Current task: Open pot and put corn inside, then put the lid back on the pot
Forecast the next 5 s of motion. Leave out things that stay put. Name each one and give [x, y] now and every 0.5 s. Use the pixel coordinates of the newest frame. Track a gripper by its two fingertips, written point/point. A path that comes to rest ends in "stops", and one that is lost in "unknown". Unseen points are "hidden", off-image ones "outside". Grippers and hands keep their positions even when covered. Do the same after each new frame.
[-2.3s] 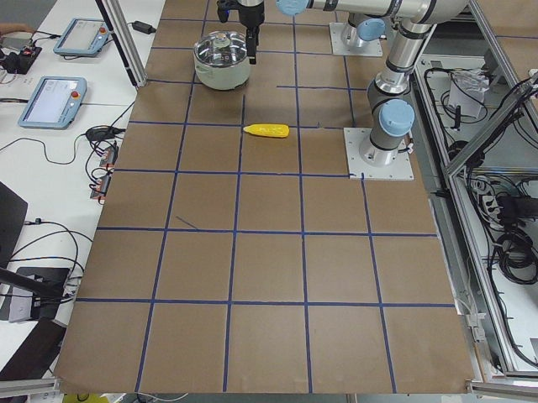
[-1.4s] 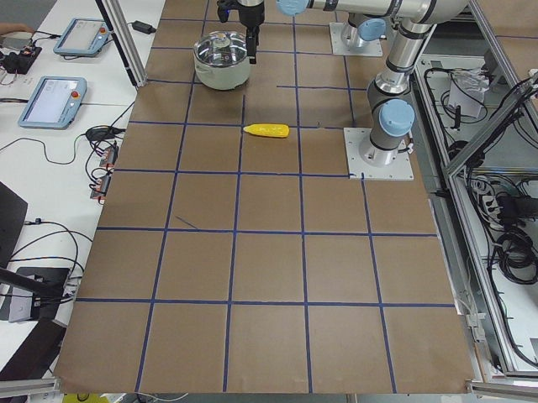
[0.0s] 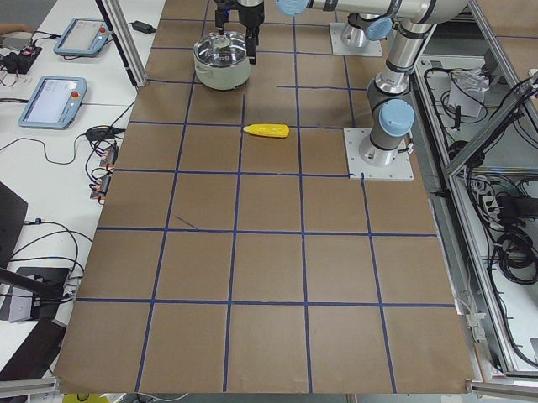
glass pot lid: [221, 48] [221, 48] [221, 48] [222, 45] [224, 39] [225, 34] hidden hidden hidden hidden hidden
robot's left gripper: [253, 64]/[255, 47] [253, 64]/[256, 47] [253, 64]/[256, 47] [253, 64]/[256, 47] [253, 64]/[256, 47] [254, 65]/[256, 48] [255, 71]/[257, 54] [257, 95]/[260, 78] [267, 123]/[270, 106] [270, 136]/[273, 120] [269, 138]/[272, 124]
robot's right gripper: [222, 35]/[227, 24] [220, 42]/[224, 30] [218, 47]/[223, 35] [219, 47]/[222, 38] [220, 43]/[223, 37] [227, 27]/[229, 20] outside outside stops

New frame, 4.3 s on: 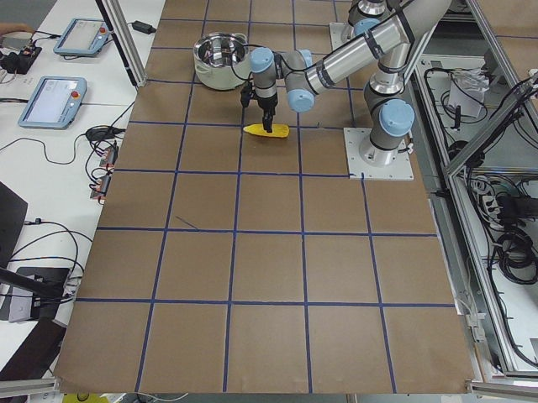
yellow corn cob: [267, 130] [267, 130] [266, 130] [258, 120] [239, 85] [220, 50] [218, 45] [220, 48] [220, 52] [220, 59] [220, 61]
robot's left gripper: [270, 132]/[273, 115] [270, 138]/[273, 122] [269, 136]/[270, 128] [255, 121]/[257, 114] [236, 82]/[237, 77] [221, 50]/[221, 45] [222, 50]/[222, 46] [224, 55]/[224, 46] [221, 53]/[222, 38] [221, 60]/[224, 45] [247, 69]/[250, 53]
robot's right gripper: outside outside outside outside outside outside outside outside outside outside [238, 22]/[239, 15]

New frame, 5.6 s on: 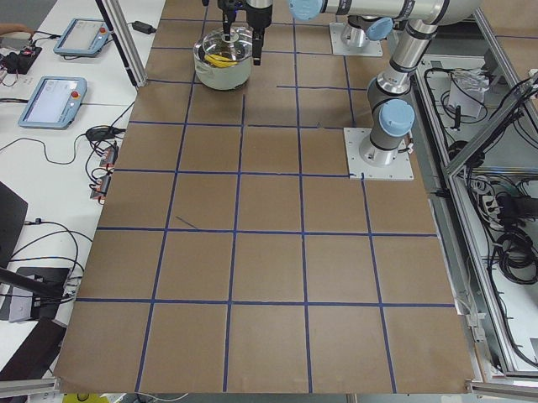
robot's right gripper: [229, 41]/[229, 35] [227, 45]/[228, 38] [226, 45]/[226, 39] [224, 46]/[225, 39] [224, 46]/[224, 40] [223, 46]/[224, 39] [221, 46]/[222, 39] [221, 46]/[222, 39] [220, 46]/[221, 39] [220, 46]/[220, 38] [216, 40]/[217, 32]

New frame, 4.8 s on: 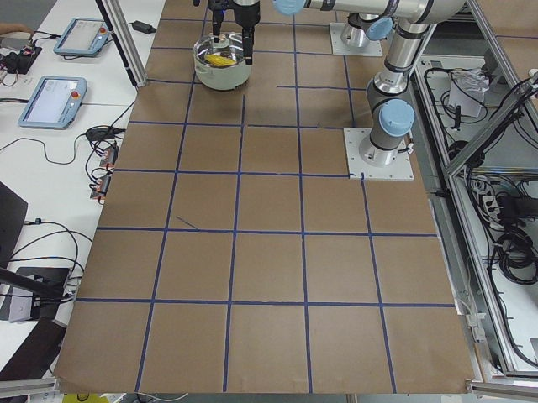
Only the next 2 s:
robot's right gripper: [217, 43]/[218, 35] [218, 28]/[219, 19] [226, 8]/outside outside outside

